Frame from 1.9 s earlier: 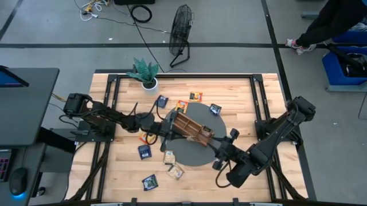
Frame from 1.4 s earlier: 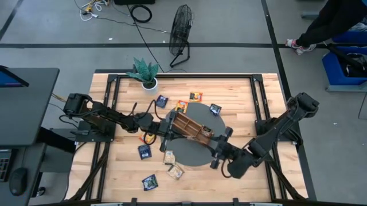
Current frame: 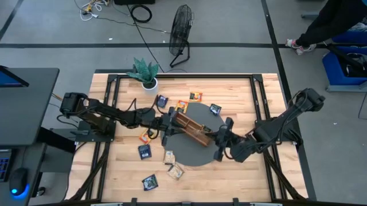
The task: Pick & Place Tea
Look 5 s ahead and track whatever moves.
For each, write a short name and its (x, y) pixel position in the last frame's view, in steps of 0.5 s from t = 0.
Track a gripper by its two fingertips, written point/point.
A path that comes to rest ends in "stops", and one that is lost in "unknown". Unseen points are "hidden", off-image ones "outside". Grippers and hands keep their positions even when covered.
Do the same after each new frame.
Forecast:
robot's left gripper: (186, 128)/(185, 132) (179, 124)/(179, 128) (170, 117)/(169, 121) (165, 117)/(165, 120) (165, 117)/(165, 120) (165, 117)/(165, 120) (165, 117)/(165, 120) (165, 117)/(165, 121) (165, 118)/(164, 121) (162, 133)/(161, 136) (165, 140)/(163, 146)
robot's right gripper: (206, 134)/(206, 134) (209, 130)/(209, 130) (211, 126)/(211, 126) (208, 130)/(208, 130) (209, 131)/(209, 131) (207, 133)/(207, 132) (207, 132)/(208, 129) (199, 131)/(200, 128) (189, 145)/(189, 142) (190, 148)/(190, 145) (191, 152)/(191, 149)

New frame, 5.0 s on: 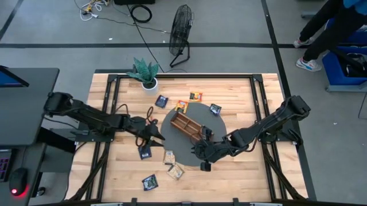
beige tea bag: (169, 157) (169, 157) (169, 158) (171, 156) (174, 152) (178, 147) (179, 142) (179, 137) (178, 131) (179, 129) (179, 128)
robot's left gripper: (165, 140)/(163, 146) (169, 144)/(168, 150) (171, 151)/(169, 157) (171, 151)/(169, 155) (171, 153)/(171, 153) (175, 147)/(175, 147) (178, 135)/(178, 135) (175, 130)/(175, 130) stops
robot's right gripper: (191, 152)/(191, 149) (192, 151)/(193, 148) (192, 151)/(193, 148) (192, 151)/(193, 148) (192, 151)/(193, 148) (193, 152)/(193, 149) (192, 153)/(192, 150) (194, 147)/(195, 143) (191, 137)/(193, 130) (188, 135)/(189, 128) (187, 133)/(187, 130)

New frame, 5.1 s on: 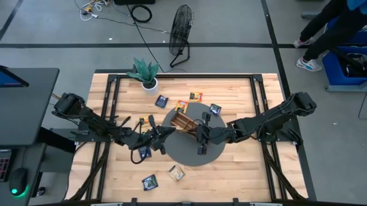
beige tea bag: (179, 128) (182, 130) (190, 135) (196, 137) (197, 137) (195, 138) (189, 139) (185, 138) (184, 134) (184, 130) (185, 126)
robot's left gripper: (176, 129)/(176, 129) (176, 131)/(176, 133) (178, 140)/(178, 142) (181, 137)/(181, 139) (181, 133)/(180, 135) (180, 133)/(179, 137) (180, 132)/(179, 137) (180, 133)/(179, 138) (179, 137)/(179, 138) (180, 131)/(180, 132) (181, 128)/(181, 128)
robot's right gripper: (187, 132)/(187, 131) (193, 131)/(193, 131) (201, 134)/(201, 134) (204, 136)/(204, 136) (204, 136)/(204, 136) (201, 138)/(201, 138) (195, 137)/(195, 137) (191, 135)/(191, 135) (190, 133)/(190, 133) (194, 132)/(194, 130) (195, 131)/(195, 127)

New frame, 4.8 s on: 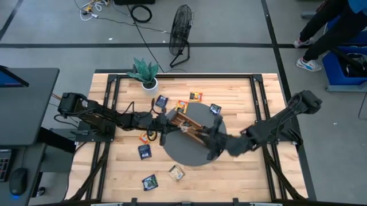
beige tea bag: (185, 126) (185, 126) (185, 125) (186, 124) (188, 124) (196, 126) (203, 130) hidden hidden hidden hidden
robot's right gripper: (195, 133)/(195, 130) (193, 125)/(194, 120) (190, 124)/(191, 117) (189, 124)/(190, 117) (190, 121)/(190, 120) (195, 121)/(195, 120) (203, 126)/(203, 126) (205, 131)/(205, 131) (208, 130)/(208, 130) (207, 131)/(207, 131) (206, 133)/(208, 129)

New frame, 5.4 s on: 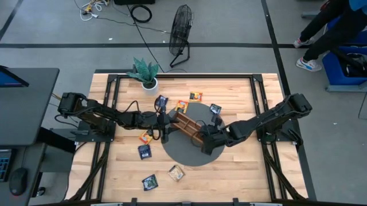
beige tea bag: (177, 173) (177, 173) (177, 173) (177, 173) (177, 173) (177, 173) (177, 173) (176, 173) (175, 172) (177, 169) (182, 161)
robot's left gripper: (179, 122)/(180, 128) (179, 130)/(179, 136) (171, 136)/(170, 143) (165, 148)/(163, 155) (168, 150)/(166, 157) (177, 158)/(175, 165) (178, 163)/(176, 169) (178, 164)/(176, 170) (177, 166)/(177, 167) (176, 165)/(176, 165) (180, 159)/(180, 159)
robot's right gripper: (200, 136)/(202, 131) (196, 145)/(196, 140) (200, 149)/(200, 144) (213, 148)/(213, 143) (214, 150)/(213, 144) (214, 150)/(214, 145) (214, 150)/(214, 145) (214, 150)/(214, 145) (214, 150)/(214, 145) (214, 150)/(214, 145) (212, 147)/(212, 142)

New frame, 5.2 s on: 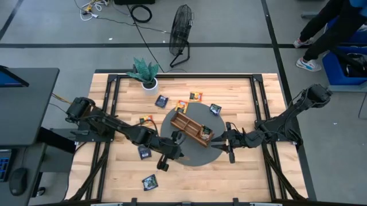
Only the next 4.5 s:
beige tea bag: (183, 157) (190, 142) (192, 136) (193, 135) (193, 134) (195, 136) (202, 138) (207, 140) (204, 138) (201, 136)
robot's left gripper: (183, 156)/(183, 156) (192, 143)/(192, 143) (195, 137)/(195, 137) (195, 135)/(195, 135) (194, 136)/(194, 136) (193, 136)/(191, 140) (198, 139)/(197, 141) (195, 138)/(194, 139) (191, 138)/(190, 140) (192, 129)/(191, 137)
robot's right gripper: (211, 146)/(211, 141) (209, 143)/(209, 138) (204, 139)/(204, 134) (196, 141)/(196, 136) (194, 138)/(194, 136) (197, 138)/(197, 138) (208, 140)/(208, 140) (213, 141)/(213, 141) (204, 137)/(204, 137) (200, 135)/(200, 135)

